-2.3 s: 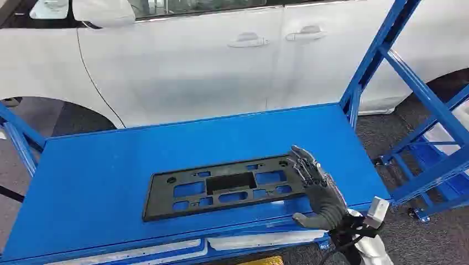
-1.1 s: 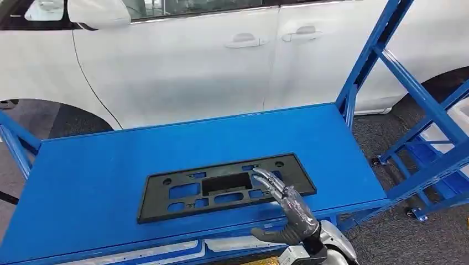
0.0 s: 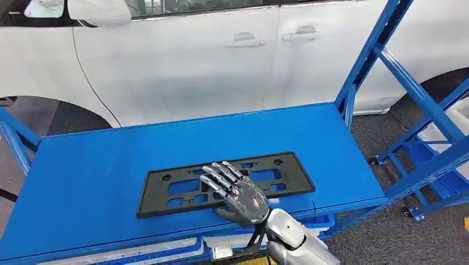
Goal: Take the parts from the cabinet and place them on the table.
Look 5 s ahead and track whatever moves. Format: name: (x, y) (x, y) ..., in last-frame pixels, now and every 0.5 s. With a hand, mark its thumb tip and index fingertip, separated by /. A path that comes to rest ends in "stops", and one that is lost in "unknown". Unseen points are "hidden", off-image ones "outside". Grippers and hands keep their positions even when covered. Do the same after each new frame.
black plastic license plate holder: (224, 183) (223, 183) (221, 184) (218, 178) (214, 172) (211, 165) (207, 165) (204, 166) (200, 165) (205, 165) (222, 205)
right robot hand: (217, 210)/(201, 177) (216, 211)/(197, 179) (214, 212)/(194, 182) (205, 203)/(187, 179) (194, 191)/(180, 176) (183, 179)/(172, 172) (180, 179)/(169, 170) (176, 178)/(165, 168) (178, 167)/(168, 156) (188, 157)/(178, 144) (236, 157)/(218, 130)

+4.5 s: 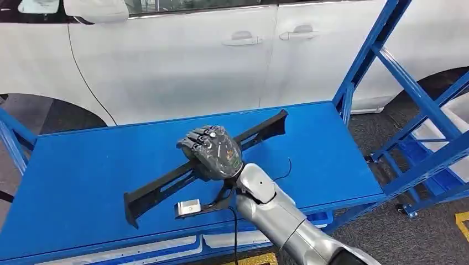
black plastic license plate holder: (205, 165) (222, 205) (232, 211) (253, 214) (287, 211) (341, 199) (347, 193) (345, 198) (343, 205) (344, 211) (349, 211)
right robot hand: (188, 157)/(178, 144) (236, 157)/(218, 130) (250, 162)/(232, 131) (258, 161)/(239, 130) (271, 157)/(254, 122) (292, 148)/(280, 105) (295, 147)/(285, 105) (296, 155)/(287, 117) (300, 164)/(289, 129) (304, 168)/(293, 134) (307, 164)/(296, 130)

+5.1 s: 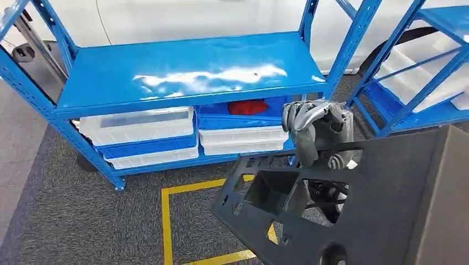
black plastic license plate holder: (350, 211) (348, 209) (350, 205) (344, 199) (332, 198) (329, 206) (338, 210) (349, 213) (354, 214) (358, 216) (362, 219)
right robot hand: (308, 163)/(296, 129) (303, 163)/(293, 128) (303, 157)/(293, 122) (299, 154)/(288, 118) (290, 158)/(277, 122) (290, 167)/(277, 134) (294, 175)/(282, 144) (299, 179)/(287, 149) (306, 185)/(295, 153) (319, 189)/(310, 156) (333, 191)/(328, 158)

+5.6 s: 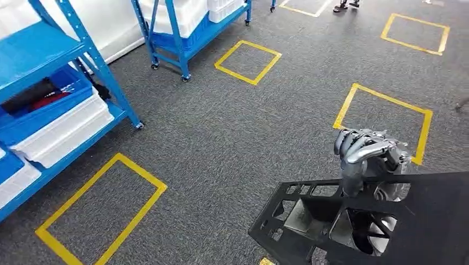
black plastic license plate holder: (366, 223) (366, 218) (366, 215) (362, 218) (360, 220) (362, 222) (363, 222) (362, 216) (359, 204) (309, 150) (333, 150)
right robot hand: (351, 194)/(348, 161) (344, 186)/(341, 153) (343, 184)/(341, 150) (341, 189)/(340, 156) (342, 194)/(341, 161) (343, 198)/(342, 165) (344, 198)/(342, 166) (333, 190)/(329, 158) (306, 172)/(297, 139) (269, 127)/(249, 94) (281, 119)/(265, 84)

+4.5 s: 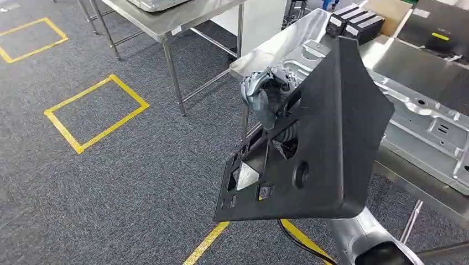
black plastic license plate holder: (309, 150) (333, 150) (347, 144) (351, 145) (351, 146) (353, 147) (356, 148) (360, 149) (362, 149) stops
right robot hand: (269, 127)/(249, 94) (281, 119)/(265, 84) (295, 118)/(281, 82) (301, 119)/(288, 83) (304, 121)/(292, 84) (307, 121)/(295, 83) (310, 119)/(298, 82) (313, 119)/(302, 83) stops

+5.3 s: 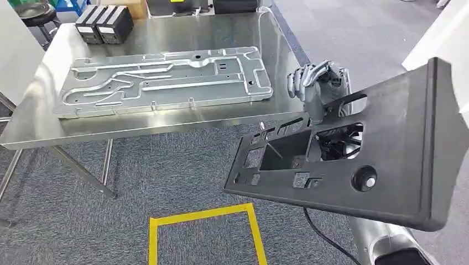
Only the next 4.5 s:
black plastic license plate holder: (363, 153) (366, 151) (366, 152) (366, 153) (358, 117) (294, 39) (249, 56) (235, 66) (229, 67) (230, 64)
right robot hand: (317, 122)/(305, 85) (319, 123)/(308, 85) (322, 122)/(310, 85) (323, 121)/(311, 83) (324, 94)/(308, 55) (292, 25)/(277, 5) (260, 31)/(248, 17) (248, 40)/(236, 25) (242, 44)/(230, 29) (243, 42)/(231, 27)

